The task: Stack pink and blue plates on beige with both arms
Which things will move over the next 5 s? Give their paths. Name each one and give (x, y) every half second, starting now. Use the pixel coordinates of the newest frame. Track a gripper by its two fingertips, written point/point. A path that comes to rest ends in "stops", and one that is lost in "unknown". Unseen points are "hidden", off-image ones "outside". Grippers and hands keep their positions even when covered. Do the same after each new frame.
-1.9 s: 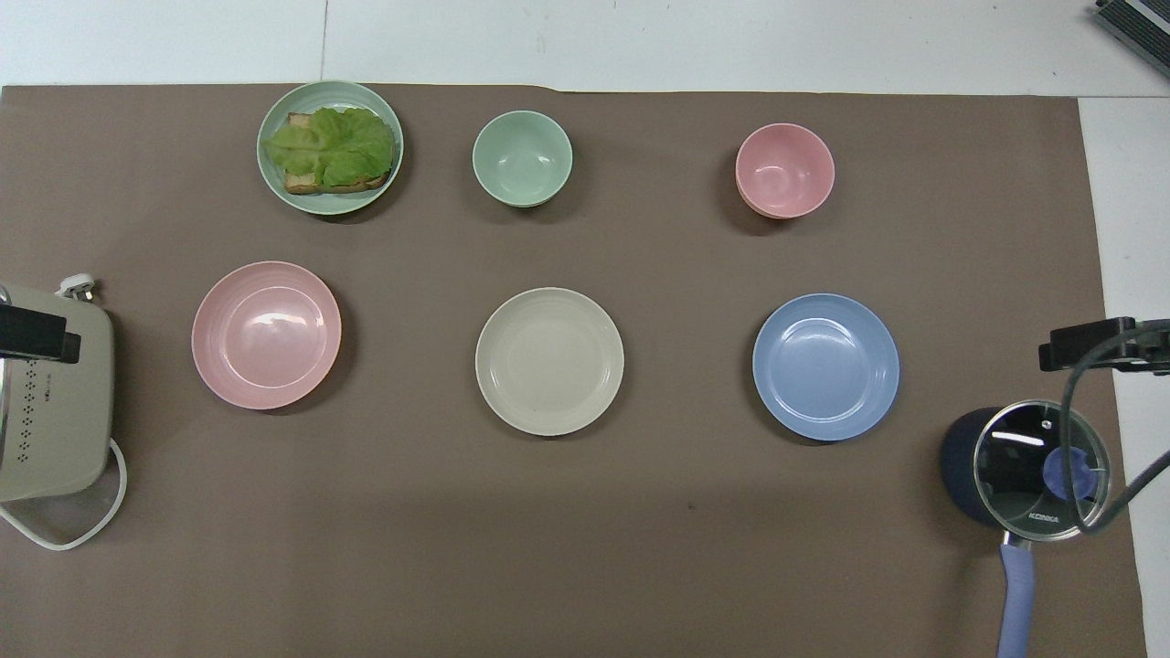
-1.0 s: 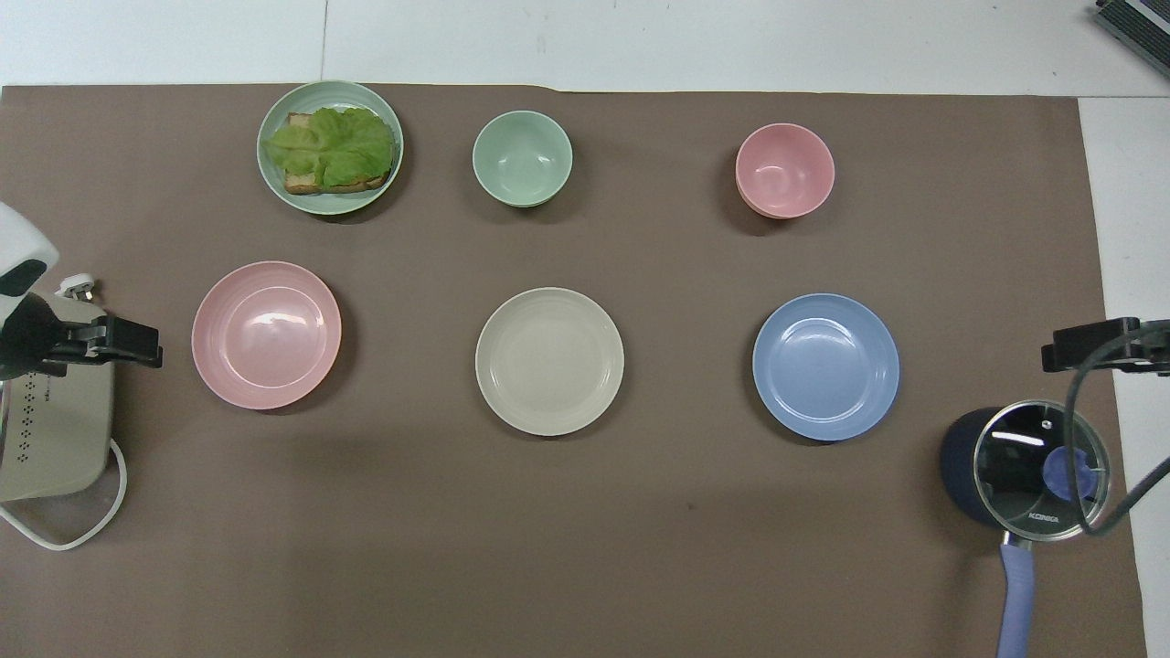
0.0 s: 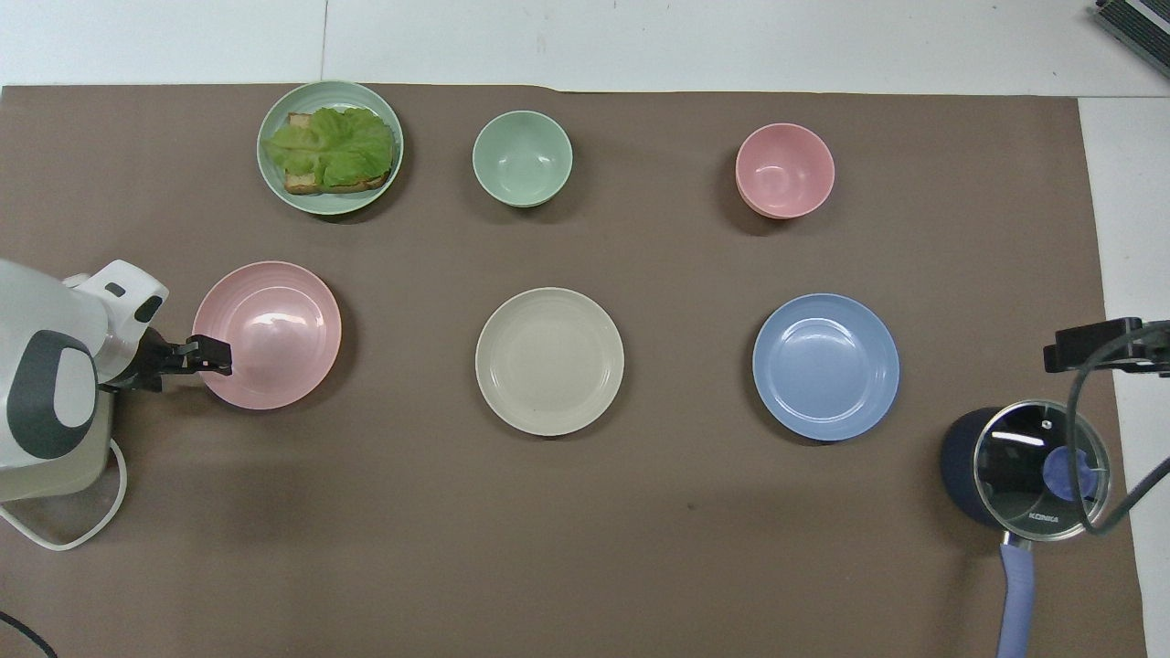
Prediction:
pink plate: (267, 334) (263, 338) (285, 351) (300, 332) (428, 341) (478, 347) (539, 377) (554, 381) (561, 378) (552, 367) (549, 362)
robot's left gripper: (219, 366)/(153, 383) (206, 375)/(185, 381) (205, 371)/(202, 372) (248, 351)/(245, 352) (363, 355)/(360, 356) (451, 368)/(448, 369) (475, 392)/(472, 392) (487, 391)/(484, 391) (491, 387)/(488, 388) (479, 377)/(476, 377) (496, 369)/(457, 379)

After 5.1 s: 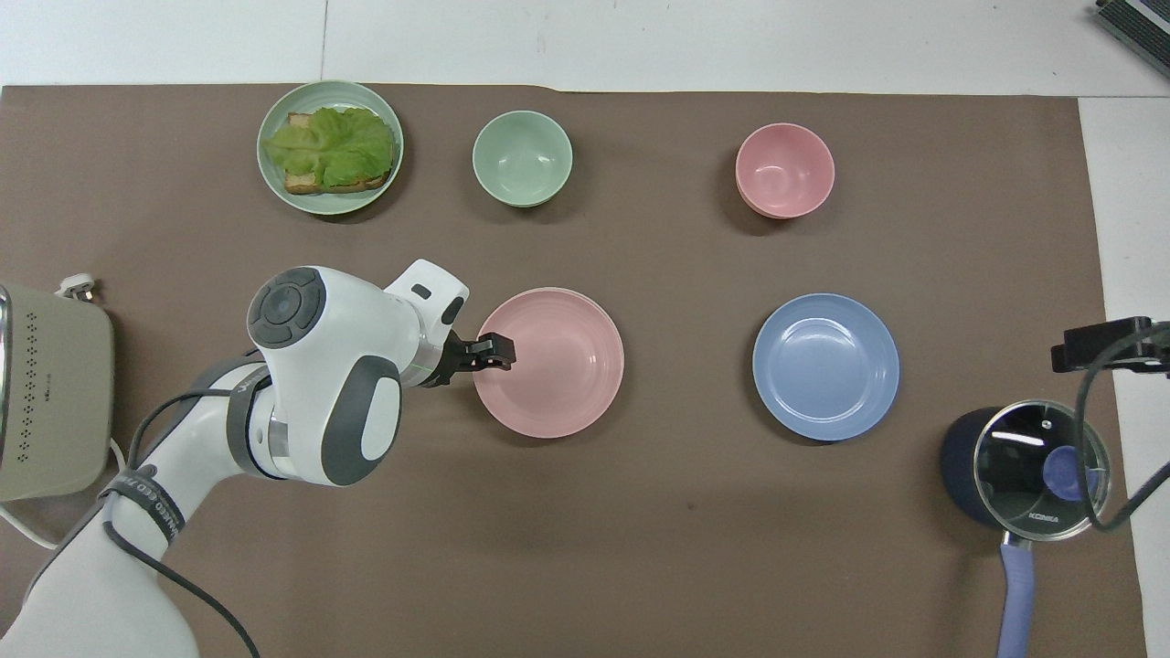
blue plate: (826, 366) (826, 366) (826, 366) (826, 366) (826, 366) (826, 366) (826, 366) (828, 367) (838, 373) (849, 372) (811, 370)
robot's left gripper: (502, 362)/(449, 375) (372, 304)/(302, 322) (191, 280)/(99, 290) (92, 293)/outside (87, 298)/outside stops
robot's right gripper: (1168, 365)/(1062, 359) (1168, 365)/(1062, 359) (1155, 354)/(1051, 351) (1054, 334)/(971, 344) (975, 343)/(910, 354) (941, 353)/(882, 365) (924, 361)/(870, 371) (896, 367)/(887, 369) (907, 357)/(904, 358) (942, 362)/(939, 362) (873, 365)/(868, 365)

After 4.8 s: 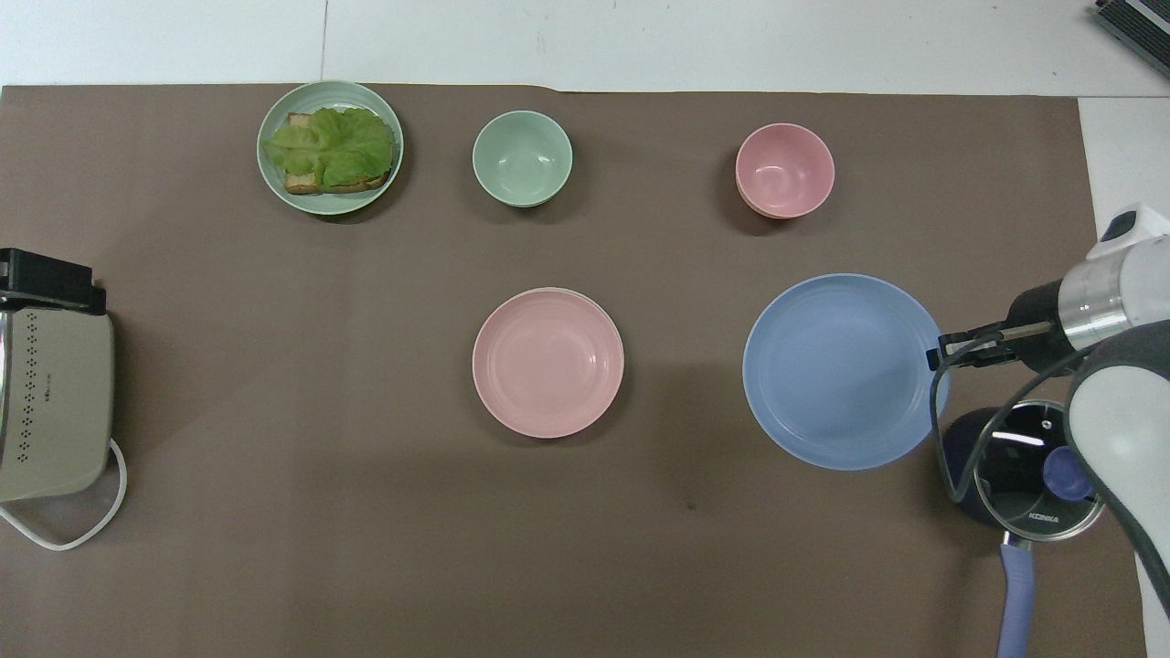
blue plate: (846, 371) (772, 369) (560, 341) (550, 351) stops
robot's right gripper: (936, 360)/(932, 361) (778, 362)/(774, 361) (638, 361)/(634, 360) (625, 372)/(622, 371) (616, 377)/(612, 376) (624, 376)/(612, 373) (672, 356)/(609, 348) (777, 308)/(704, 301) (869, 306)/(786, 300) (993, 313)/(902, 308) (1070, 307)/(969, 298)

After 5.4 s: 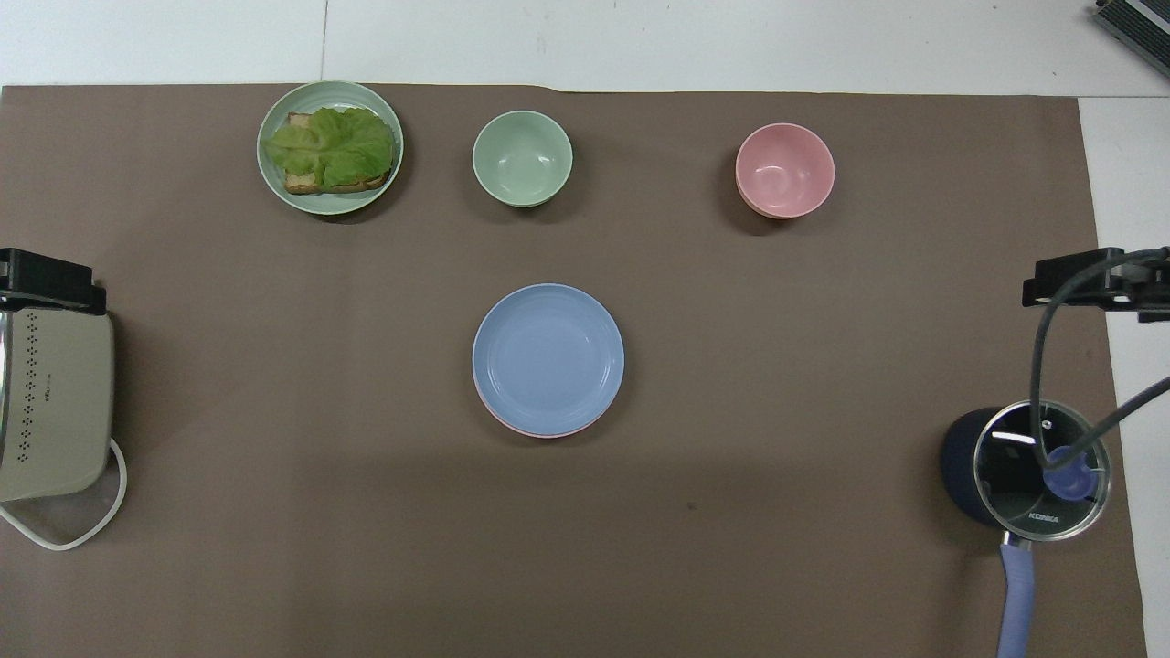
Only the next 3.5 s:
robot's right gripper: (1138, 307)/(1029, 294) outside/(1128, 310) (1135, 366)/(1026, 356) (1155, 360)/(1047, 361) outside/(1061, 359) (1168, 357)/(1059, 360) outside/(1064, 359) outside/(1070, 365)

